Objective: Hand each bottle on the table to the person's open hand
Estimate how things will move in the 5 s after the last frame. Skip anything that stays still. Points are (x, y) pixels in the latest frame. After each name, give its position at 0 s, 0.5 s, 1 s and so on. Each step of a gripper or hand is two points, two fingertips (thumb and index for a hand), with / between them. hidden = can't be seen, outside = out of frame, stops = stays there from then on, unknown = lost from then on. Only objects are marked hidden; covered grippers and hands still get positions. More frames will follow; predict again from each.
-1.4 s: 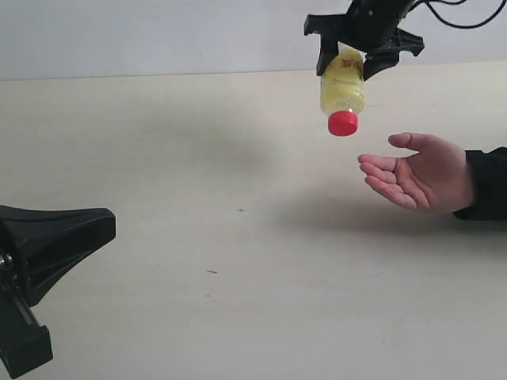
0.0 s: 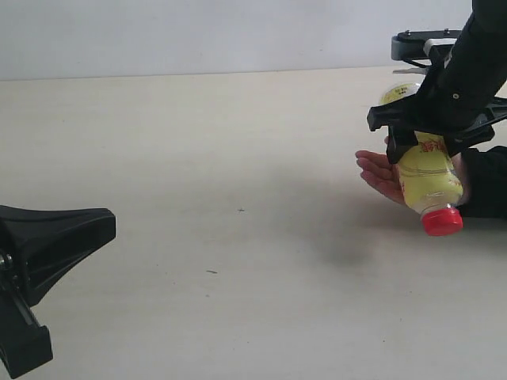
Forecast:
yellow bottle with red cap: (421, 159) (417, 158) (415, 158) (414, 158) (450, 116) (504, 54) hidden hidden hidden hidden hidden
person's hand: (387, 140)/(356, 154) (393, 139)/(361, 152) (398, 138)/(365, 150) (401, 138)/(366, 151) (443, 115)/(410, 128) (505, 81)/(474, 94) outside outside outside outside outside
robot's right gripper: (388, 158)/(440, 156) (386, 154)/(438, 153) (382, 152)/(441, 150) (407, 64)/(473, 64) outside outside outside outside outside outside outside

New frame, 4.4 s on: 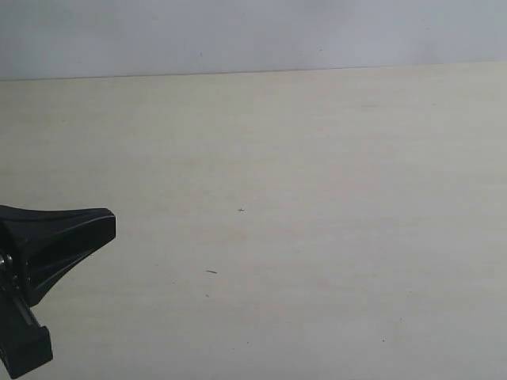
robot's left gripper: (115, 230)/(115, 230) (115, 230)/(115, 230) (115, 230)/(115, 230) (67, 178)/(67, 178) outside outside outside outside stops

